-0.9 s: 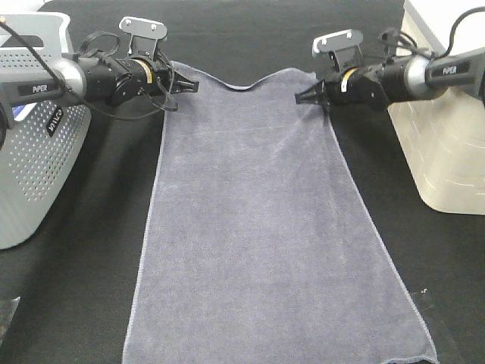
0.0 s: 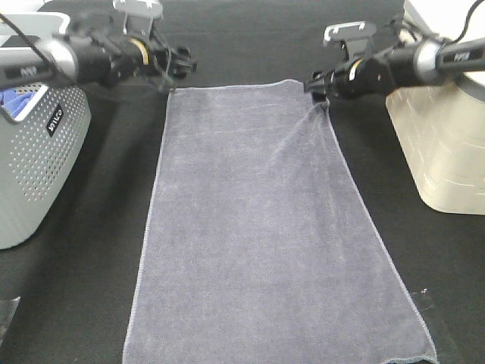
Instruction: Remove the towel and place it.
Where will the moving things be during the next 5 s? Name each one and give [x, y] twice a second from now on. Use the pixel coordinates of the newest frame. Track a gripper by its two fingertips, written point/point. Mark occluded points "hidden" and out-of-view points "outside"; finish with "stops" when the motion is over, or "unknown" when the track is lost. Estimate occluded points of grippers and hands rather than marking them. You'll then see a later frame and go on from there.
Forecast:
left gripper: [165, 88]/[183, 76] [156, 46]/[176, 46] [140, 11]/[167, 24] outside outside outside outside outside outside outside outside
right gripper: [318, 101]/[326, 102] [323, 61]/[358, 59] [315, 43]/[368, 36] [343, 47]/[402, 38] [377, 50]/[445, 39] outside outside outside outside outside outside

